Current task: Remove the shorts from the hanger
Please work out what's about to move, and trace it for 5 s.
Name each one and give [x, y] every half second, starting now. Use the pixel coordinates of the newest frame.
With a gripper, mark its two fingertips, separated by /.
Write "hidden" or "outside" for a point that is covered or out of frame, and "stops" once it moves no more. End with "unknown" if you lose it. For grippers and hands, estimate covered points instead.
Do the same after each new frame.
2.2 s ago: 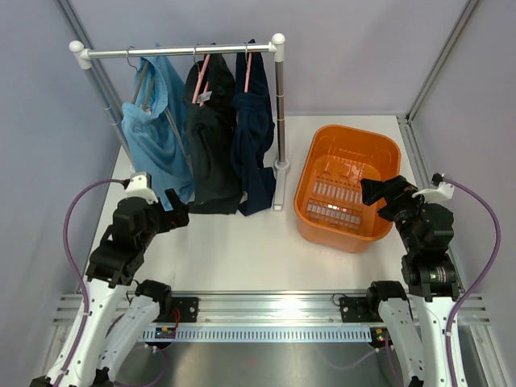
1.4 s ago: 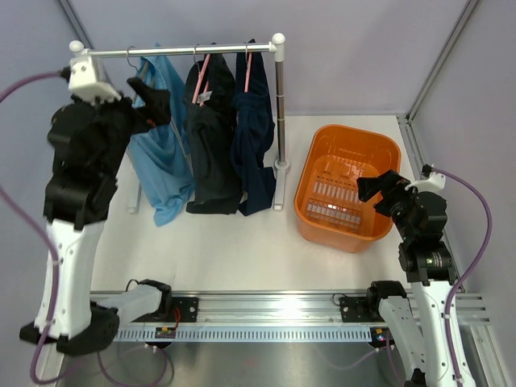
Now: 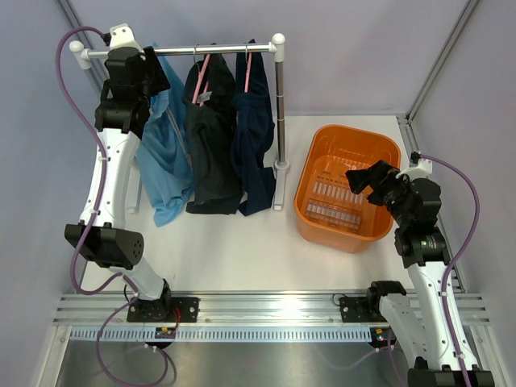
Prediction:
light blue shorts: [160, 141] [162, 143] [163, 145] [164, 147] [164, 149] [164, 150] [165, 150] [166, 149] [168, 164] [172, 202] [176, 228]
grey hanger: hidden hidden hidden hidden hidden hidden hidden hidden hidden [154, 178] [173, 219]
robot's left gripper: [137, 81]/[158, 74] [139, 83]/[158, 77] [141, 88]/[158, 82] [138, 89]/[153, 84] [141, 91]/[152, 87] [147, 91]/[147, 90] [148, 87]/[149, 87] [145, 88]/[146, 88] [147, 127]/[148, 127] [152, 187]/[153, 187] [170, 221]/[171, 221]
robot's right gripper: [348, 172]/[370, 180] [347, 173]/[368, 181] [347, 173]/[368, 181] [346, 173]/[367, 181] [344, 174]/[365, 181] [343, 175]/[363, 182] [341, 175]/[361, 182] [340, 175]/[360, 180] [335, 177]/[354, 180] [304, 190]/[321, 184] [251, 213]/[271, 200]

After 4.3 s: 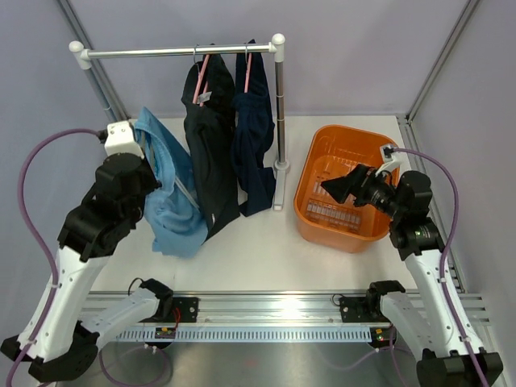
light blue shorts: [171, 187] [175, 224] [178, 235] [179, 243] [182, 245] [185, 244] [194, 240] [193, 240] [193, 242] [189, 250] [184, 242]
grey hanger: [145, 157] [168, 211] [180, 230] [182, 236] [185, 234] [188, 229] [198, 221] [198, 219] [198, 195] [192, 165] [172, 136]
robot's left gripper: [145, 164]/[146, 164] [165, 211]/[166, 210] [177, 229]/[178, 230] [182, 234]/[183, 234] [183, 233]/[183, 234] [186, 234]/[186, 235] [190, 231]/[191, 232] [188, 233]/[188, 233] [186, 215]/[186, 216] [182, 185]/[183, 186] [175, 152]/[176, 152]
robot's right gripper: [322, 183]/[340, 183] [280, 203]/[297, 193] [220, 212]/[244, 198] [205, 219]/[229, 205] [214, 214]/[223, 209] [233, 198]/[233, 197] [250, 177]/[251, 176] [252, 181]/[252, 181] [241, 206]/[241, 206] [207, 242]/[207, 242] [211, 251]/[211, 251]

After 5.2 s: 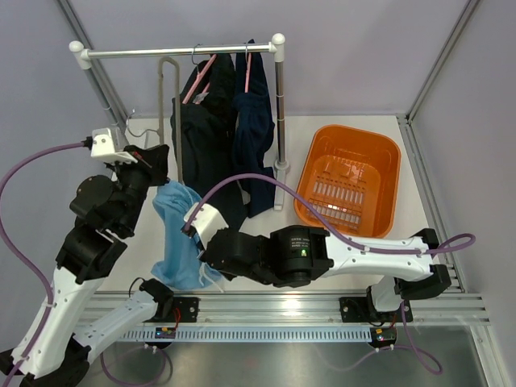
light blue shorts: [182, 239] [186, 254] [272, 242] [334, 165] [366, 149] [343, 163] [341, 178] [339, 193] stops
grey hanger: [164, 126] [137, 121] [148, 129] [162, 146] [168, 157] [166, 155] [160, 143] [154, 131] [164, 109] [165, 97] [159, 94]
robot's left gripper: [165, 145]/[165, 145] [139, 135]/[140, 135] [147, 138]/[148, 138] [163, 156]/[164, 155] [167, 164]/[168, 164] [162, 166]/[163, 166] [158, 151]/[159, 151] [154, 130]/[155, 130] [164, 103]/[165, 103] [165, 92]/[166, 92] [159, 91]/[160, 91]
robot's right gripper: [212, 254]/[212, 254] [228, 265]/[228, 265] [276, 196]/[276, 195] [386, 73]/[386, 73] [426, 24]/[427, 24] [370, 80]/[370, 80] [349, 136]/[379, 140] [335, 158]/[367, 161] [314, 178]/[341, 176] [304, 183]/[329, 180] [302, 185]/[326, 182]

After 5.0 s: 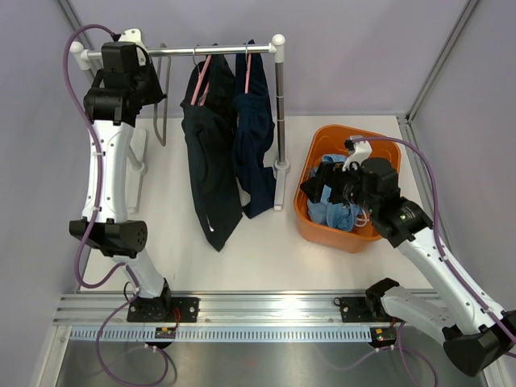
dark grey shorts: [212, 148] [212, 148] [212, 148] [212, 148] [212, 148] [212, 148] [212, 147] [211, 145] [210, 143] [205, 186] [193, 236]
pink hanger: [201, 89] [201, 89] [201, 89] [201, 89] [201, 89] hidden hidden hidden [200, 87] [197, 142] [184, 201]
robot's left gripper: [158, 91]/[159, 91] [151, 99]/[160, 97] [123, 95]/[140, 91] [181, 87]/[199, 86] [193, 80]/[213, 78] [185, 79]/[206, 76] [195, 80]/[206, 78] [204, 78]/[205, 78] [194, 77]/[195, 77] [203, 128]/[203, 128] [183, 194]/[184, 194]
robot's right gripper: [302, 185]/[326, 182] [301, 186]/[325, 183] [300, 186]/[324, 183] [300, 186]/[324, 183] [299, 187]/[324, 183] [298, 189]/[321, 185] [297, 189]/[321, 185] [296, 189]/[320, 185] [296, 188]/[320, 184] [295, 190]/[318, 185] [252, 206]/[277, 193]

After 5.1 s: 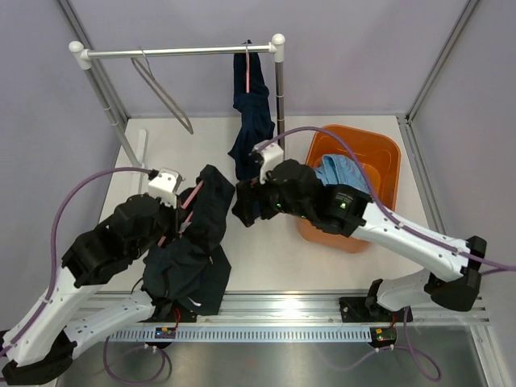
dark grey shorts: [189, 250] [186, 255] [185, 258] [185, 257] [189, 253] [192, 249] [193, 248] [195, 251] [197, 267] [269, 204] [384, 170]
pink hanger: [181, 218] [178, 228] [177, 233] [178, 232] [183, 227] [189, 222] [181, 216] [177, 197] [180, 171] [179, 169] [184, 178]
robot's left gripper: [185, 210]/[185, 211] [186, 223]/[187, 223] [187, 223]/[187, 223] [187, 223]/[187, 223] [184, 227]/[185, 227] [182, 231]/[183, 231] [175, 232]/[175, 232] [163, 209]/[163, 210] [178, 176]/[178, 176] [175, 170]/[175, 170] [181, 178]/[182, 178]
robot's right gripper: [233, 210]/[259, 194] [195, 223]/[223, 207] [199, 212]/[228, 200] [205, 206]/[224, 200] [224, 198]/[226, 198] [238, 178]/[240, 178] [238, 181]/[240, 181] [218, 217]/[220, 216] [190, 262]/[192, 261] [297, 145]/[300, 144] [457, 57]/[459, 58]

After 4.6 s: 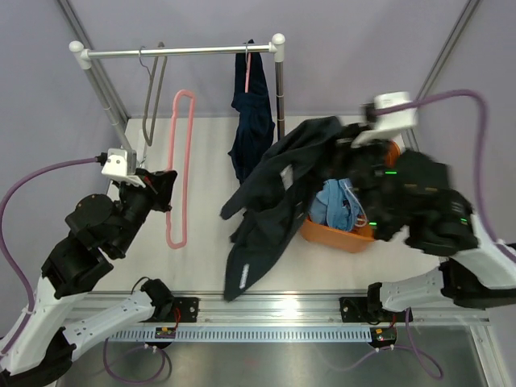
dark grey shorts: [281, 193] [402, 166] [358, 154] [347, 170] [341, 182] [338, 188] stops
pink hanger: [178, 169] [185, 179] [183, 182] [185, 185] [187, 176] [188, 160] [198, 135] [203, 109] [201, 93] [200, 84] [199, 82]
robot's left gripper: [175, 171]/[175, 171] [182, 179]/[183, 179] [180, 184]/[181, 184] [183, 186]/[183, 186] [183, 177]/[184, 177] [192, 160]/[192, 160] [201, 128]/[201, 129] [202, 97]/[202, 97] [200, 88]/[200, 88] [198, 78]/[198, 78] [196, 76]/[197, 76]
robot's right gripper: [327, 129]/[329, 128] [444, 49]/[447, 50] [362, 42]/[364, 42] [387, 119]/[389, 120] [343, 158]/[369, 163] [327, 158]/[358, 163] [316, 167]/[344, 168] [305, 177]/[330, 175] [301, 179]/[325, 176] [300, 182]/[323, 179] [298, 182]/[321, 179]

